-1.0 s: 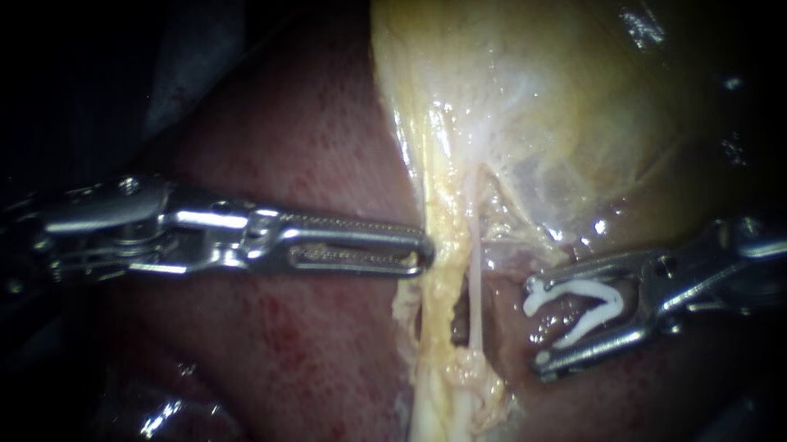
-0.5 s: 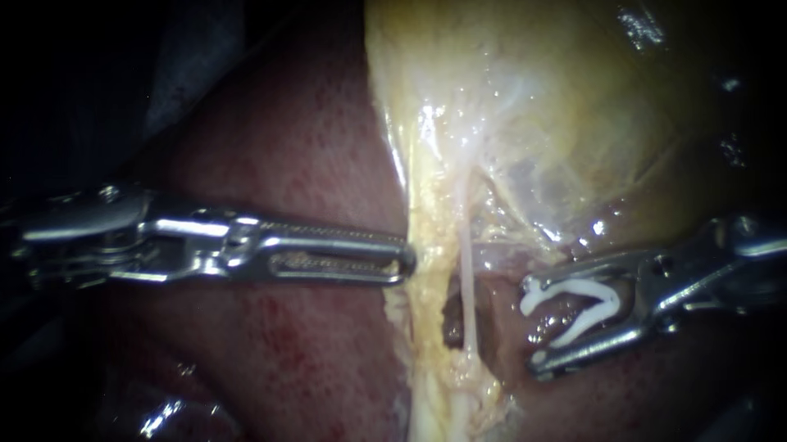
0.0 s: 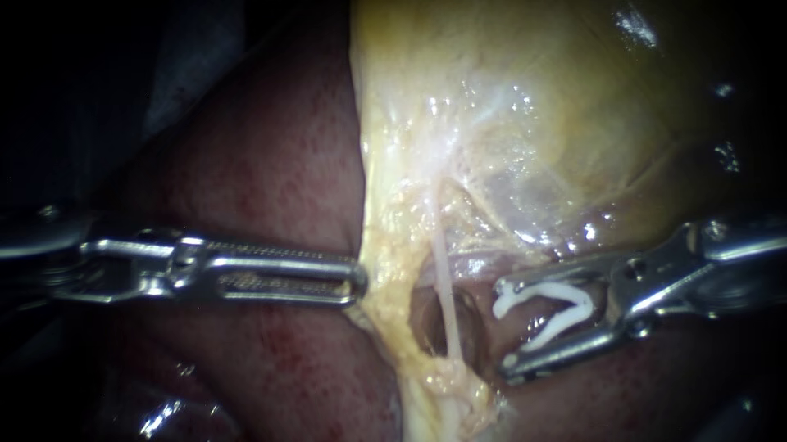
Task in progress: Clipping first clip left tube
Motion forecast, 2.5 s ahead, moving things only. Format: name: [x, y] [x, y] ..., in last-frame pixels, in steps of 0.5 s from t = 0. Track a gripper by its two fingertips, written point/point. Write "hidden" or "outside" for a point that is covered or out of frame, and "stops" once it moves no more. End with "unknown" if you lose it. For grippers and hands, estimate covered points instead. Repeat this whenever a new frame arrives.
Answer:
white surgical clip: [545, 313] [482, 342] [453, 346] [433, 355] [414, 367] [395, 378]
right gripper: [498, 286]/[505, 374] [442, 314]/[439, 397] [414, 319]/[411, 396] [395, 332]/[392, 400] [377, 348]/[373, 408] [359, 363]/[354, 415]

